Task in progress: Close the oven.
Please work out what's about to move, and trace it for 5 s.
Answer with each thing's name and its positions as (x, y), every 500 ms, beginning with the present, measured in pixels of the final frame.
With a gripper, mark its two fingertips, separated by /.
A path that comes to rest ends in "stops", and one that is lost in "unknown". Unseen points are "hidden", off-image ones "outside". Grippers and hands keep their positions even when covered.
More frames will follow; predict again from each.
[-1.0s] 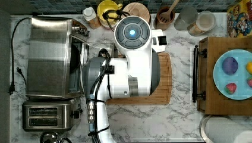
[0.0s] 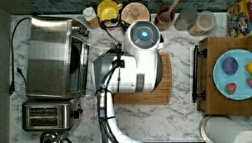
glass toaster oven door: (101, 70) (101, 70) (101, 70) (101, 70) (101, 70) (101, 70) (101, 70) (101, 70) (100, 70) (98, 69) (96, 69)
gripper: (132, 58)/(128, 56) (133, 68)/(130, 67) (135, 71)/(132, 70) (129, 68)/(127, 68) (125, 74)/(123, 74) (121, 73)/(119, 73) (119, 72)/(117, 72) (117, 74)/(115, 73) (115, 73)/(112, 72) (110, 70)/(107, 70) (106, 67)/(103, 66)

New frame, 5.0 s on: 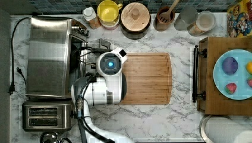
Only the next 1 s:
glass toaster oven door: (96, 69) (91, 68) (82, 68)
gripper: (106, 67)/(103, 66) (103, 64)/(99, 64) (85, 54)/(81, 54)

